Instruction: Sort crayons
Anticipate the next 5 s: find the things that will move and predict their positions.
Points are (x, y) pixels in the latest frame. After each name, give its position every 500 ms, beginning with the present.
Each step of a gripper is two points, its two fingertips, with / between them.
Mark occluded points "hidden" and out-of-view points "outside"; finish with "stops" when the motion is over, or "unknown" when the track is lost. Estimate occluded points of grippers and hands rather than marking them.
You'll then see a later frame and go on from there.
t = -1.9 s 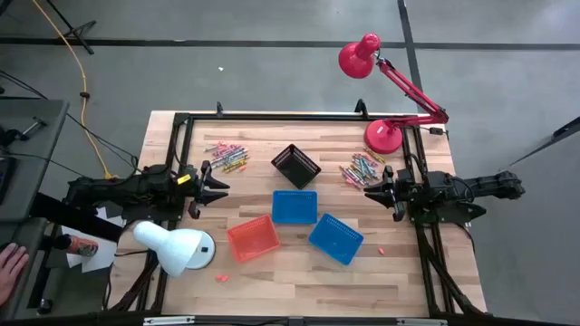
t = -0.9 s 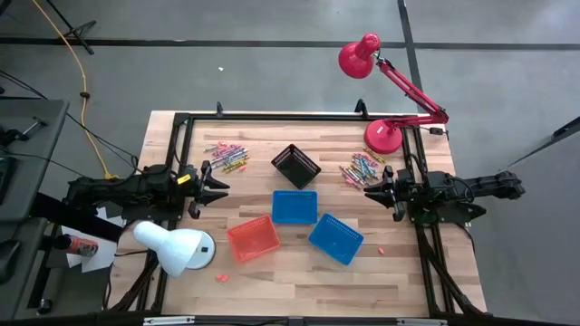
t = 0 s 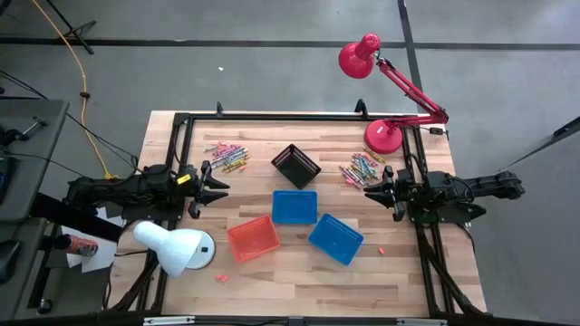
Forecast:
gray crayon: (361, 168) (361, 168) hidden hidden hidden (361, 168) (361, 168) (361, 168) (361, 168) (360, 162) (342, 146)
robot's right gripper: (365, 194)/(364, 190) (365, 194)/(364, 190) (383, 159)/(381, 158) (376, 144)/(375, 143) (367, 167)/(374, 165) (367, 172)/(378, 167) (368, 169)/(377, 166) (369, 173)/(376, 169) (371, 172)/(374, 171) (376, 165)/(376, 165) (342, 155)/(342, 155)

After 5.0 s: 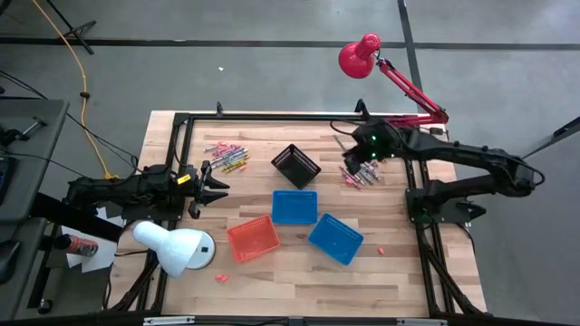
gray crayon: (342, 146) (316, 170) (275, 216) (261, 227) (250, 236) stops
robot's left gripper: (230, 189)/(228, 195) (230, 189)/(228, 195) (230, 189)/(228, 195) (230, 189)/(228, 195) (230, 189)/(228, 195) (230, 189)/(228, 195) (230, 189)/(228, 195) (230, 189)/(228, 195) (227, 181)/(226, 187) (239, 161)/(240, 166) (248, 149)/(249, 154)
robot's right gripper: (342, 155)/(342, 155) (308, 179)/(308, 179) (278, 228)/(277, 228) (258, 239)/(258, 239) (258, 242)/(257, 236) (285, 225)/(283, 214) (343, 220)/(340, 212) (337, 195)/(339, 188) (341, 173)/(345, 168) (347, 168)/(351, 162) (360, 156)/(363, 149)

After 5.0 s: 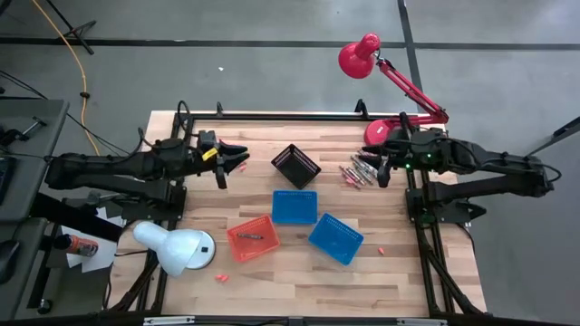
gray crayon: (357, 173) (357, 173) hidden hidden hidden (354, 170) (347, 162) (339, 154) (323, 171) (282, 208) (257, 234)
robot's right gripper: (360, 156)/(363, 149) (354, 150)/(357, 145) (343, 171)/(349, 167) (371, 185)/(377, 182) (368, 187)/(373, 182) (370, 183)/(373, 181) (372, 182)/(372, 182) (340, 159)/(340, 159) (327, 177)/(327, 177) (282, 217)/(282, 217) (264, 240)/(264, 239)

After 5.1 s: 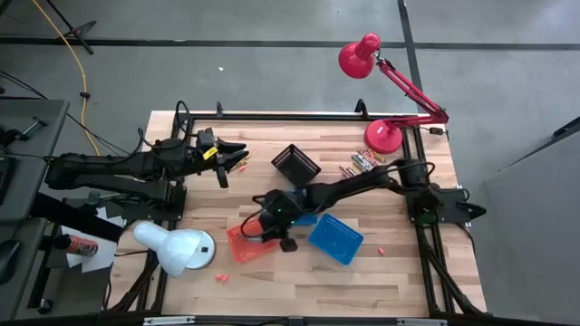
gray crayon: hidden hidden hidden hidden (233, 158) (233, 158) (233, 158) (233, 158) (235, 142) (252, 133) (257, 163)
robot's left gripper: (246, 146)/(249, 152) (246, 146)/(249, 152) (246, 146)/(249, 152) (246, 146)/(249, 152) (247, 136)/(250, 141) (227, 144)/(233, 148) (224, 153)/(229, 157) (225, 157)/(228, 160) (228, 149)/(228, 149) (251, 138)/(251, 138) (261, 152)/(261, 152)
robot's right gripper: (263, 242)/(263, 241) (266, 236)/(263, 228) (318, 219)/(315, 213) (329, 183)/(330, 175) (334, 168)/(338, 161) stops

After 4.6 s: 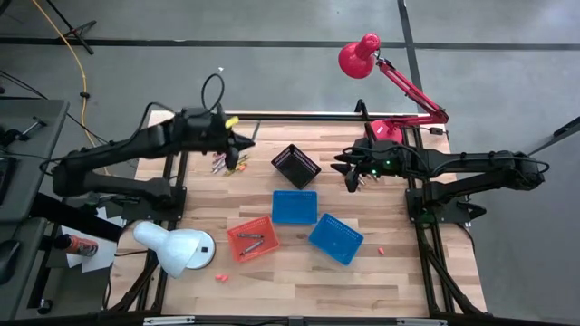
gray crayon: (256, 132) (257, 171) (259, 209) (255, 237) stops
robot's left gripper: (253, 144)/(253, 144) (261, 159)/(261, 159) (242, 224)/(242, 224) (239, 238)/(240, 241) (248, 200)/(249, 208) (263, 144)/(265, 151) stops
robot's right gripper: (331, 165)/(335, 158) (331, 165)/(335, 158) (331, 165)/(335, 159) (332, 166)/(336, 160) (330, 163)/(333, 156) (330, 158)/(333, 153) (349, 157)/(356, 154) (345, 157)/(352, 154) (348, 160)/(354, 157) stops

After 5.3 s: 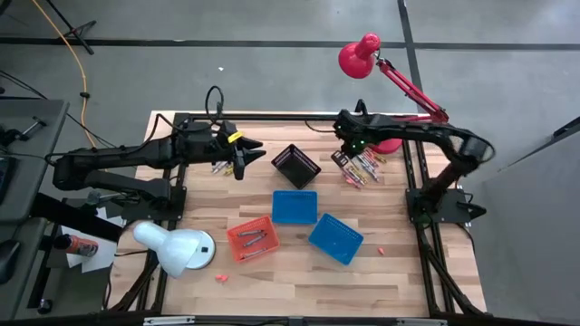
gray crayon: (338, 162) (333, 158) (333, 158) (332, 156) (330, 148) (329, 139) (323, 143) (296, 180) (264, 222) (250, 238) (247, 241)
robot's right gripper: (346, 153)/(346, 153) (344, 145)/(344, 145) (334, 162)/(340, 157) (334, 164)/(339, 159) (340, 157)/(341, 157) (334, 143)/(334, 143) (330, 143)/(330, 143) (294, 200)/(294, 200) (264, 236)/(264, 236) (261, 237)/(261, 236) (259, 236)/(259, 227)

